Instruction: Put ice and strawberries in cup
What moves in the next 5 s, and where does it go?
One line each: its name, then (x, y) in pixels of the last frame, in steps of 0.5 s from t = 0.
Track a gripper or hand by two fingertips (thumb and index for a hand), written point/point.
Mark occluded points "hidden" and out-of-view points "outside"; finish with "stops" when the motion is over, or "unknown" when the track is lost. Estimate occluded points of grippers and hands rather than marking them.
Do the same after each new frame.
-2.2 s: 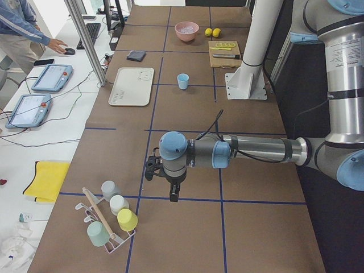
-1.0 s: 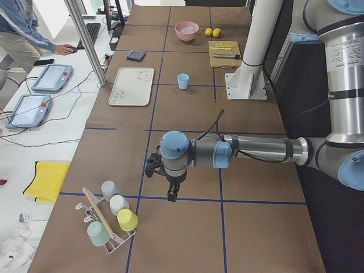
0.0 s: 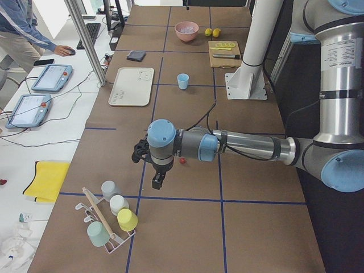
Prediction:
clear ice cube: (192, 30) (192, 30) (192, 30) (192, 30) (192, 30) (192, 30) (191, 29) (189, 27) (184, 26) (178, 26) (177, 35)
right gripper: (187, 10)/(189, 10) (190, 18)/(192, 17) (192, 26)/(194, 25) (192, 28)/(195, 27) (192, 29)/(194, 28) (192, 30)/(193, 29) (190, 28)/(192, 27) (188, 26)/(190, 26) (183, 26)/(185, 26) (178, 26)/(180, 26) (177, 35)/(178, 35)
hand on the right: outside outside (85, 25)/(89, 26) (87, 26)/(92, 26) (89, 26)/(95, 27) (91, 26)/(97, 27) (84, 28)/(89, 31) (75, 31)/(79, 35) (74, 32)/(78, 34) (72, 33)/(77, 33) (65, 32)/(69, 33)

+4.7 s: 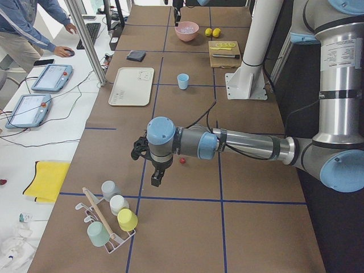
clear ice cube: (176, 26) (178, 41) (180, 56) (182, 72) hidden hidden hidden hidden hidden hidden hidden
right gripper: (176, 26)/(177, 26) (178, 41)/(179, 41) (179, 56)/(181, 56) (181, 72)/(183, 70) (179, 71)/(181, 70) (177, 70)/(179, 68) (177, 66)/(178, 64) (178, 47)/(179, 46) (179, 29)/(180, 28) (180, 25)/(182, 24) (182, 27)/(184, 26)
hand on the left: (67, 49)/(73, 51) (66, 48)/(72, 50) (65, 48)/(71, 49) (64, 47)/(70, 48) (53, 42)/(58, 44) (42, 36)/(46, 39) (35, 34)/(39, 37) (32, 34)/(35, 39) (28, 35)/(30, 40) outside outside
hand on the right: (72, 33)/(76, 32) (60, 32)/(64, 33) (49, 31)/(52, 34) (38, 30)/(40, 34) (37, 30)/(40, 34) (36, 30)/(39, 35) (35, 30)/(39, 35) (32, 32)/(35, 37) (29, 33)/(32, 39) (31, 28)/(34, 33) (34, 20)/(38, 25)

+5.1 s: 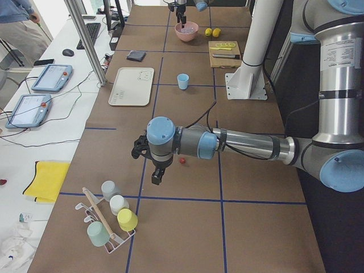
clear ice cube: (185, 31) (185, 31) (185, 31) (185, 31) (186, 31) (184, 28) (177, 22) (176, 33) (179, 50) (183, 64) (184, 70)
right gripper: (183, 28)/(184, 27) (184, 30)/(185, 29) (185, 32)/(187, 31) (185, 31)/(187, 30) (185, 31)/(187, 30) (184, 28)/(185, 27) (176, 22)/(178, 22) (175, 34)/(177, 33) (179, 51)/(180, 50) (182, 64)/(183, 63) (183, 70)/(185, 69)
hand on the left: outside outside outside outside outside outside (24, 8)/(25, 13) (34, 16)/(36, 21) (40, 26)/(42, 30) (38, 32)/(39, 36) (40, 28)/(42, 31)
hand on the right: (35, 18)/(39, 23) outside outside outside outside outside outside outside outside (43, 18)/(45, 22) (49, 13)/(52, 17)

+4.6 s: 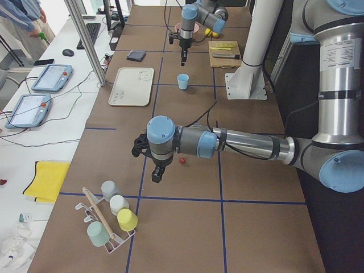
clear ice cube: (183, 66) (184, 70) (185, 75) hidden hidden hidden hidden hidden hidden hidden hidden
right gripper: (183, 66)/(184, 65) (183, 70)/(185, 69) (184, 75)/(186, 74) (185, 78)/(186, 76) (185, 78)/(186, 77) (185, 78)/(186, 76) (183, 77)/(184, 75) (180, 57)/(182, 56) (177, 36)/(179, 34) (180, 26)/(182, 25) (183, 17)/(185, 16)
hand on the left: (38, 32)/(39, 36) (41, 27)/(42, 31) (44, 21)/(46, 25) (46, 18)/(48, 22) (47, 18)/(49, 21) (47, 18)/(48, 22) (46, 18)/(47, 21) (44, 20)/(46, 23) (43, 22)/(44, 26) (41, 22)/(43, 26) (40, 21)/(41, 25)
hand on the right: (43, 18)/(45, 22) (50, 12)/(52, 16) (58, 6)/(60, 10) (62, 3)/(64, 7) (62, 3)/(64, 7) (63, 3)/(65, 7) (63, 4)/(65, 8) (58, 4)/(60, 8) (54, 5)/(56, 9) (48, 5)/(51, 9) (43, 5)/(45, 9)

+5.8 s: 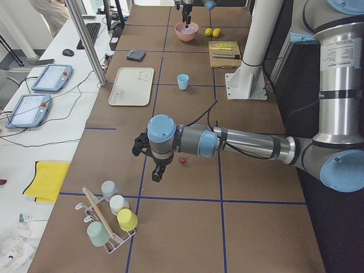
clear ice cube: (188, 31) (188, 31) (188, 31) (188, 31) (188, 31) (187, 28) (185, 31) (184, 42) (182, 52) (182, 65) hidden
right gripper: (187, 28)/(188, 27) (188, 32)/(189, 31) (188, 32)/(190, 31) (189, 32)/(191, 31) (189, 32)/(191, 31) (188, 29)/(190, 28) (187, 32)/(188, 31) (186, 43)/(187, 42) (185, 54)/(186, 53) (184, 67)/(185, 66) (184, 74)/(185, 73)

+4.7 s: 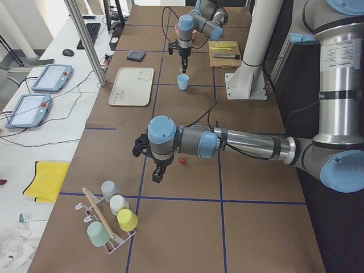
left gripper: (156, 183)/(158, 180) (156, 183)/(158, 180) (156, 183)/(159, 180) (156, 183)/(159, 181) (156, 184)/(159, 181) (156, 183)/(159, 181) (156, 183)/(158, 181) (156, 181)/(158, 179) (157, 177)/(159, 175) (161, 172)/(162, 169) (165, 168)/(166, 165)
right gripper: (184, 73)/(185, 72) (184, 74)/(185, 73) (184, 75)/(186, 74) (178, 60)/(179, 58) (172, 45)/(173, 43) outside outside outside outside outside outside

